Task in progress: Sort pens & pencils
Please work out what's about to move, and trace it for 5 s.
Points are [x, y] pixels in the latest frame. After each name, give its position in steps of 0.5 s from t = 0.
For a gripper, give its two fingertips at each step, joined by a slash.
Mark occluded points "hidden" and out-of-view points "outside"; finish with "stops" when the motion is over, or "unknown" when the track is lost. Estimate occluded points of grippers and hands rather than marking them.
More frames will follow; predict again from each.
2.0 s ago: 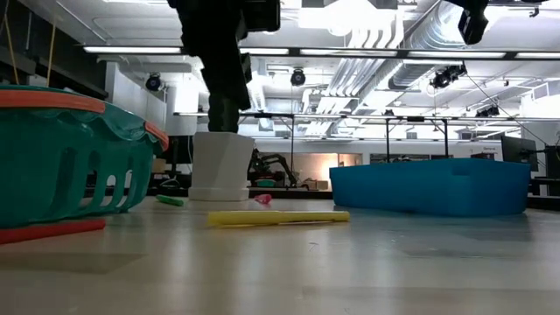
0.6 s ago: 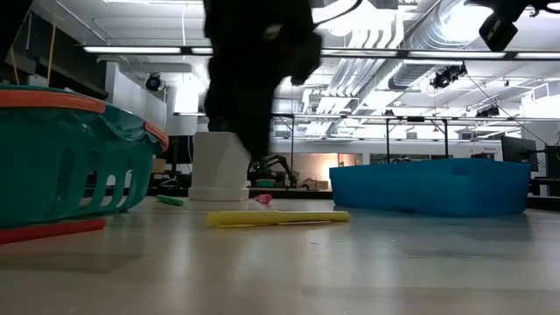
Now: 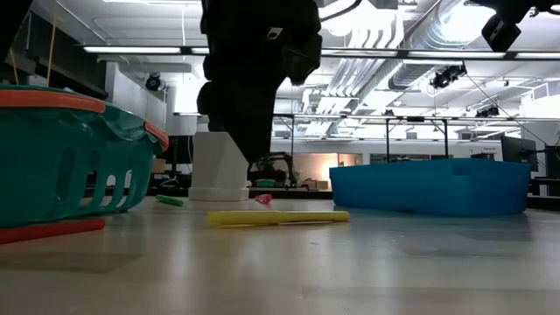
yellow marker: [278, 217] [278, 217] [276, 217] [274, 217] [271, 217] [269, 217] [271, 204] [267, 141] [263, 78] hidden hidden
robot's left gripper: [255, 134]/[262, 128] [250, 154]/[258, 149] [250, 167]/[257, 162] [250, 180]/[258, 177] [245, 186]/[252, 184] [241, 197]/[248, 195] [253, 184]/[255, 183] [237, 120]/[239, 119] [236, 58]/[237, 55] [218, 4]/outside outside

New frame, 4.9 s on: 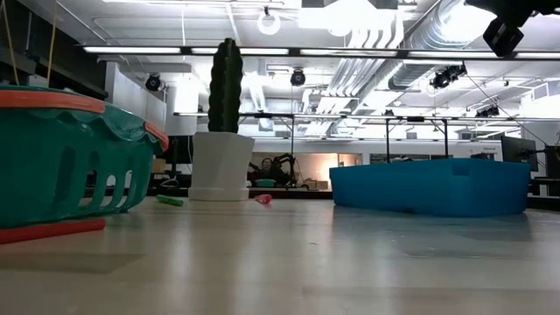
yellow marker: hidden hidden hidden hidden hidden [46, 72] [36, 141] [26, 210] stops
robot's left gripper: outside outside outside outside [25, 13]/[20, 1] [3, 32]/[1, 22] [6, 39]/[4, 30] [25, 49]/[26, 26] [136, 11]/outside [167, 13]/outside [152, 53]/[146, 46]
robot's right gripper: outside/[467, 1] outside/[458, 3] outside/[451, 3] outside/[449, 3] outside/[450, 8] outside/[450, 10] [456, 3]/[453, 14] [459, 1]/[455, 13] outside outside outside/[386, 9]

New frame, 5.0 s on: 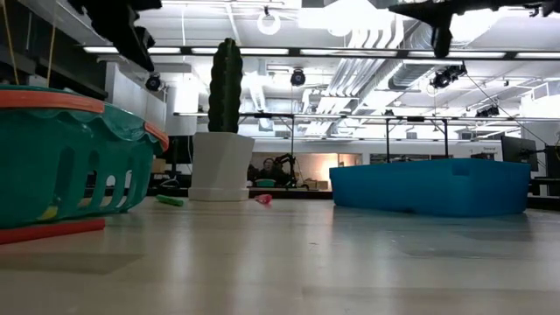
robot's left gripper: [152, 53]/[146, 46] [154, 91]/[144, 86] [156, 111]/[144, 109] [166, 109]/[152, 109] [169, 126]/[152, 127] [185, 128]/[168, 131] [188, 151]/[170, 153] [185, 164]/[167, 165] [187, 167]/[170, 168] [183, 175]/[170, 175] [177, 178]/[164, 178]
robot's right gripper: outside/[386, 9] [347, 4]/[348, 13] [346, 18]/[348, 27] [346, 24]/[348, 32] stops

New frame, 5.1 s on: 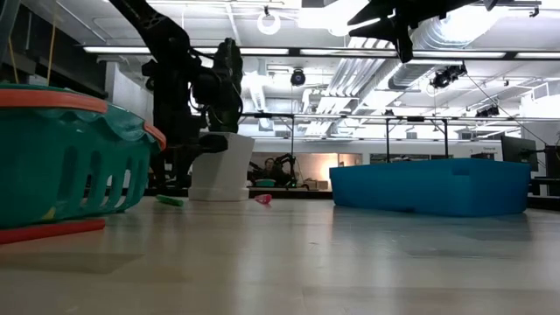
green marker: [170, 200] [170, 200] [170, 200] [169, 200] [167, 200] [166, 200] [167, 198] [173, 190] [176, 177] [182, 151] [184, 119]
robot's left gripper: [177, 178]/[165, 178] [178, 179]/[165, 179] [175, 182]/[163, 182] [176, 185]/[164, 185] [173, 185]/[161, 185] [167, 185]/[166, 185] [166, 184]/[164, 184] [179, 174]/[176, 174] [183, 160]/[181, 160] [192, 134]/[190, 134] [193, 96]/[191, 96]

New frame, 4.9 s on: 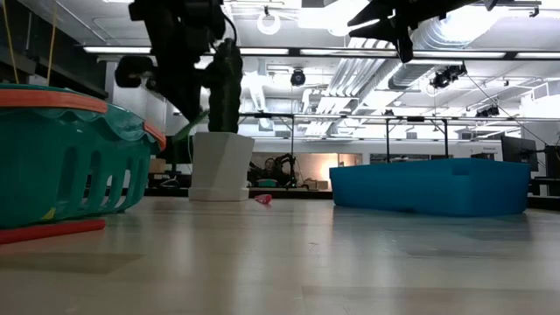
green marker: [190, 125] [160, 94] [116, 90] [72, 85] [63, 165] [68, 203] stops
robot's left gripper: [196, 104]/[193, 104] [166, 66]/[162, 66] [114, 11]/[109, 10] [51, 35]/[44, 34] [48, 89]/[31, 86] [107, 56]/[80, 51] outside outside outside outside outside
robot's right gripper: [346, 26]/[348, 34] [346, 27]/[349, 35] [346, 27]/[349, 35] [346, 27]/[349, 35] [346, 26]/[348, 34] [346, 25]/[348, 34] outside outside [302, 39]/[305, 46] [271, 88]/[276, 92] [258, 109]/[264, 111]

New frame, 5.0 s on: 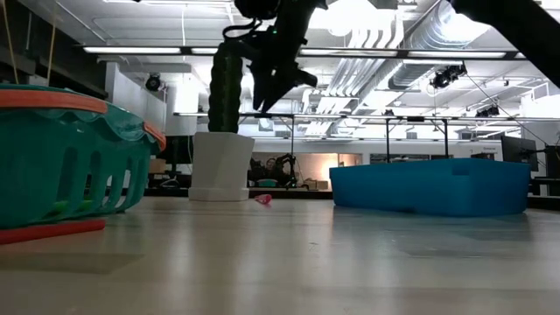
robot's right gripper: [258, 109]/[264, 111] [257, 133]/[265, 135] [258, 158]/[266, 160] [263, 176]/[271, 178] [259, 173]/[269, 176] [261, 186]/[272, 189] [262, 190]/[272, 193] [261, 190]/[272, 193] [257, 193]/[267, 196] [253, 191]/[263, 194] [240, 138]/[250, 143]

